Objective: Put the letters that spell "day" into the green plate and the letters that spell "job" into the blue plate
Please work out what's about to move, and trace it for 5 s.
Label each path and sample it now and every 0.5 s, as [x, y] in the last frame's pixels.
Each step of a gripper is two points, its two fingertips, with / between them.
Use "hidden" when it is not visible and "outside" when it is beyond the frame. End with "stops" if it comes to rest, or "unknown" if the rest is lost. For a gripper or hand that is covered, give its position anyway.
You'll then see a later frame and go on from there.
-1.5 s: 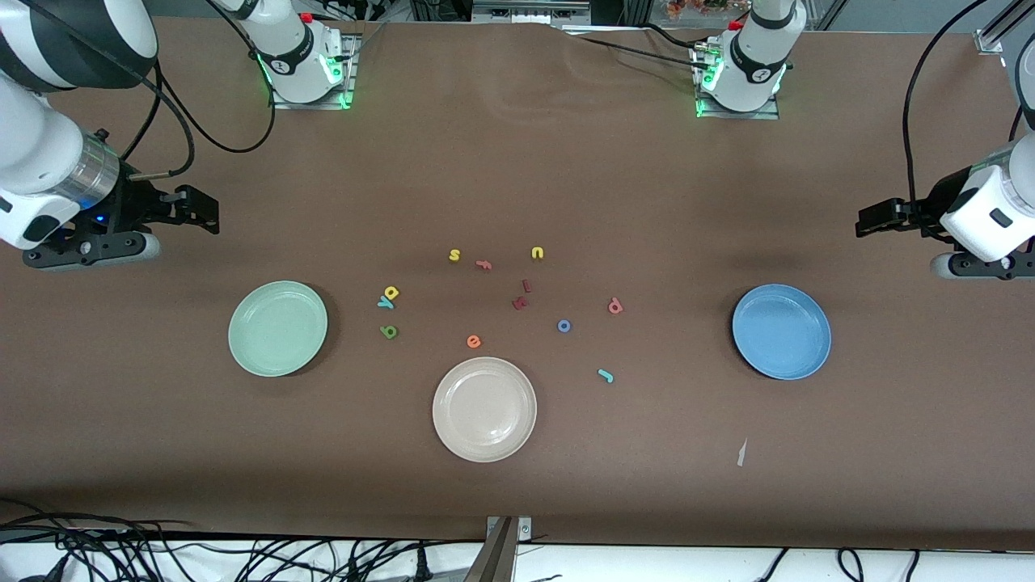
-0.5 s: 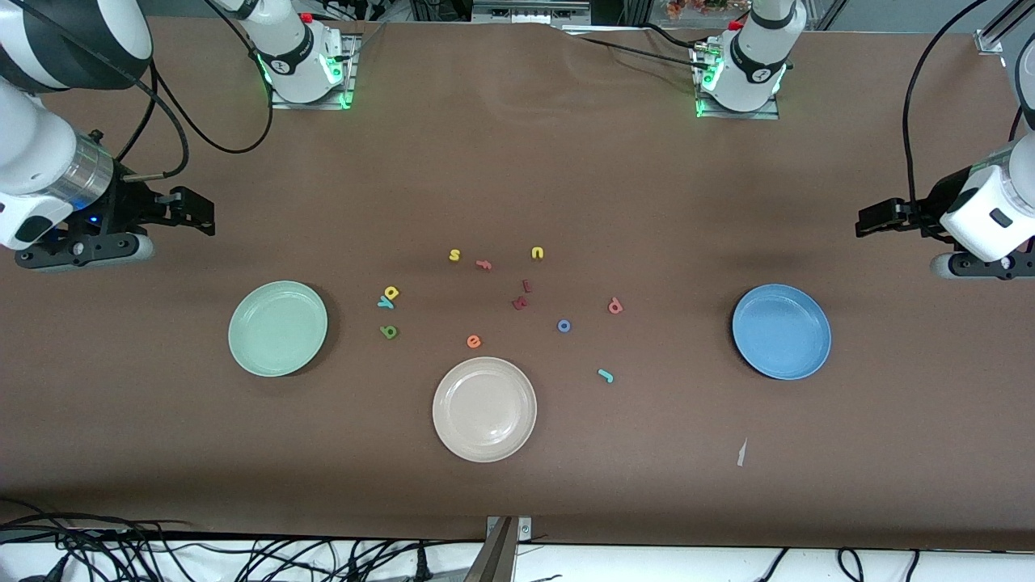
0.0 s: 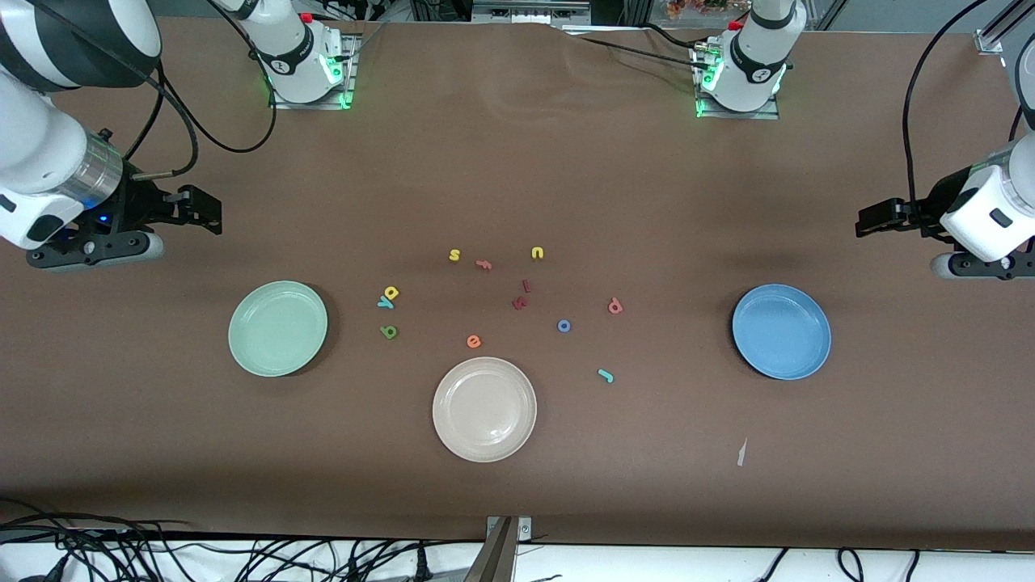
robot's right gripper: [156, 238]/[217, 229] [156, 238]/[217, 229] [156, 238]/[217, 229] [157, 239]/[218, 230] [173, 240]/[233, 229] [170, 240]/[231, 230] [170, 240]/[231, 230] [172, 241]/[233, 231] [172, 243]/[233, 233] [179, 255]/[239, 245] [184, 263]/[243, 252]

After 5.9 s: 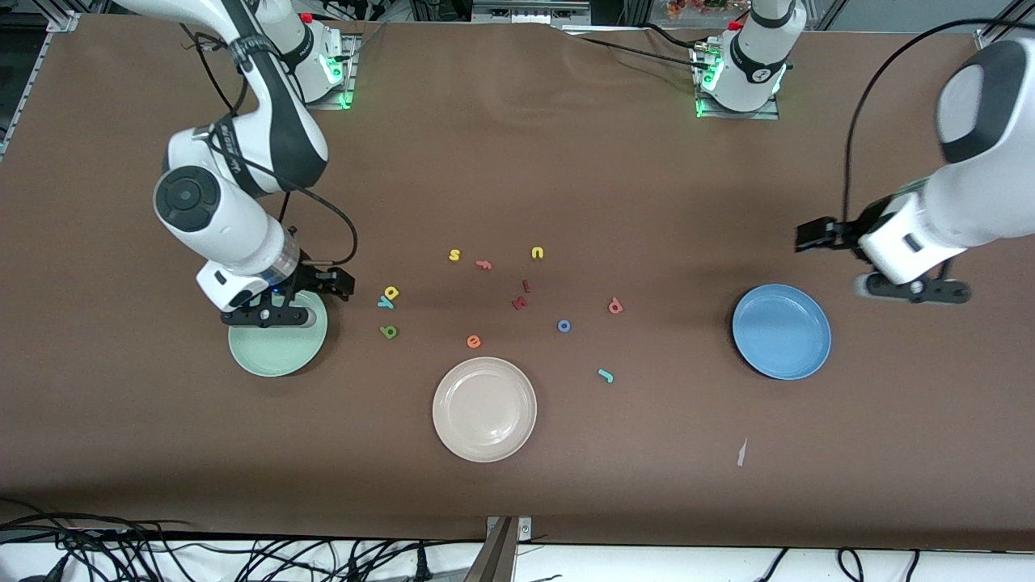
robot's left gripper: [799, 246]/[855, 252] [678, 294]/[727, 290] [605, 313]/[646, 299] [601, 323]/[636, 303] [597, 319]/[621, 303] [602, 315]/[612, 308] [627, 317]/[638, 311] [721, 328]/[735, 327] [770, 327]/[792, 331] [699, 341]/[743, 335] [631, 367]/[669, 346]
robot's right gripper: [297, 296]/[345, 297] [349, 284]/[387, 301] [367, 279]/[398, 301] [372, 275]/[402, 296] [378, 276]/[406, 297] [382, 280]/[404, 296] [388, 285]/[403, 295] [386, 283]/[404, 296] [387, 286]/[402, 296] stops

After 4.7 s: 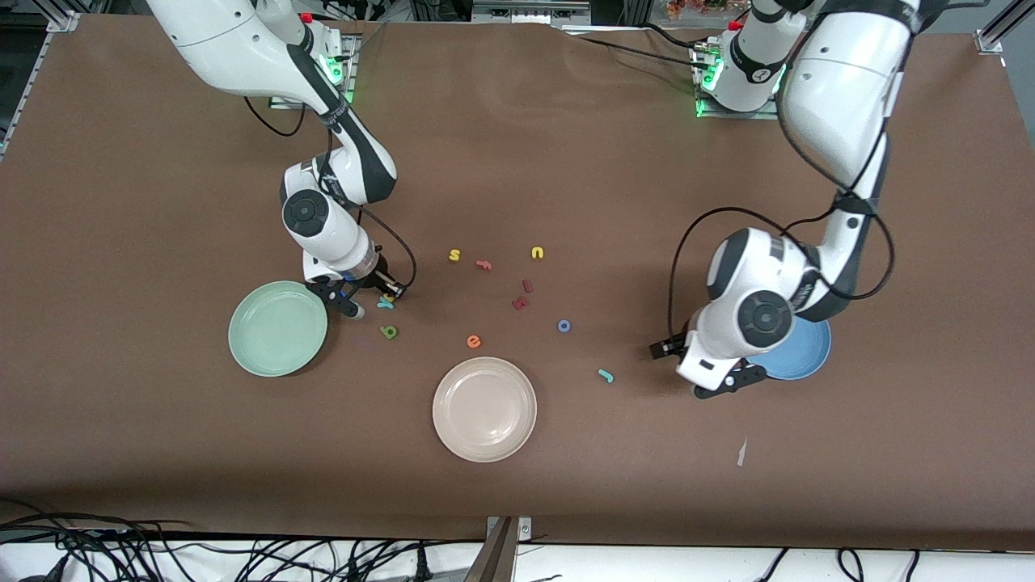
yellow letter a: [391, 293] hidden hidden hidden hidden [277, 323] stops
robot's left gripper: [663, 348]/[705, 336] [614, 376]/[649, 351] [591, 382]/[617, 356] [591, 382]/[606, 365] [591, 385]/[603, 371] [597, 382]/[603, 375] [601, 382]/[604, 378] [657, 383]/[660, 379] [752, 358]/[757, 356] [753, 331]/[760, 328] [725, 334]/[760, 322]
robot's right gripper: [388, 289]/[399, 296] [374, 287]/[385, 294] [301, 301]/[314, 306] [265, 303]/[290, 310] [318, 290]/[346, 303] [352, 290]/[377, 305] [364, 297]/[388, 311] [370, 299]/[394, 313] [372, 301]/[395, 314] [375, 303]/[394, 314] [380, 305]/[393, 312]

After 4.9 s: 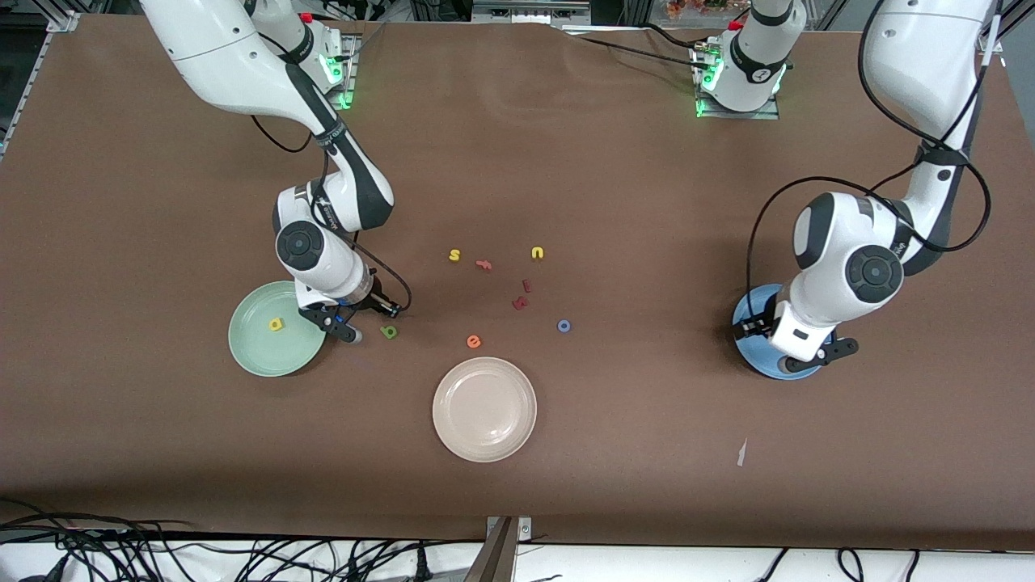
blue letter o: [563, 325] [563, 325] [563, 325] hidden hidden hidden hidden hidden [773, 302] stops
robot's left gripper: [739, 333]/[771, 323] [613, 328]/[653, 311] [566, 333]/[604, 315] [546, 332]/[579, 315] [554, 329]/[569, 321] [567, 335]/[577, 329] [668, 344]/[680, 340] [746, 324]/[759, 323] [766, 320]/[791, 319] [784, 328]/[829, 326] [832, 322]/[879, 318]
robot's right gripper: [379, 305]/[393, 313] [380, 304]/[393, 312] [334, 303]/[349, 309] [276, 309]/[294, 314] [303, 302]/[329, 311] [341, 301]/[366, 313] [368, 315]/[390, 328] [374, 321]/[396, 334] [378, 326]/[399, 338] stops

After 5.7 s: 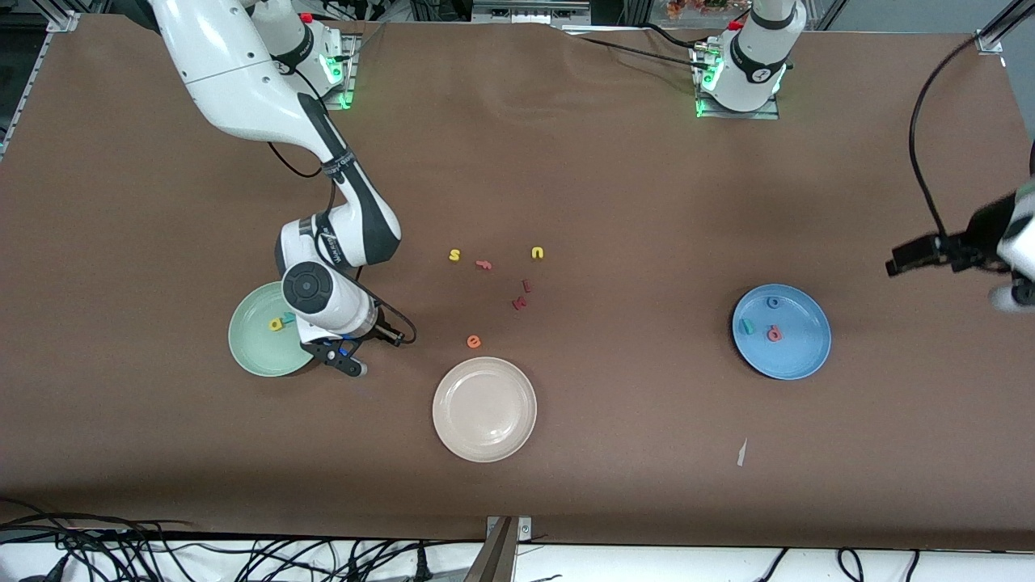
robot's left gripper: [890, 269]/[950, 265] [891, 223]/[956, 222] [886, 220]/[951, 219] [881, 222]/[944, 221] [874, 226]/[936, 226] stops
robot's right gripper: [378, 329]/[392, 337] [318, 322]/[335, 328] [261, 313]/[279, 316] [252, 310]/[290, 316] [239, 309]/[287, 319] [196, 291]/[251, 297] [133, 224]/[197, 227] [165, 228]/[228, 229] stops

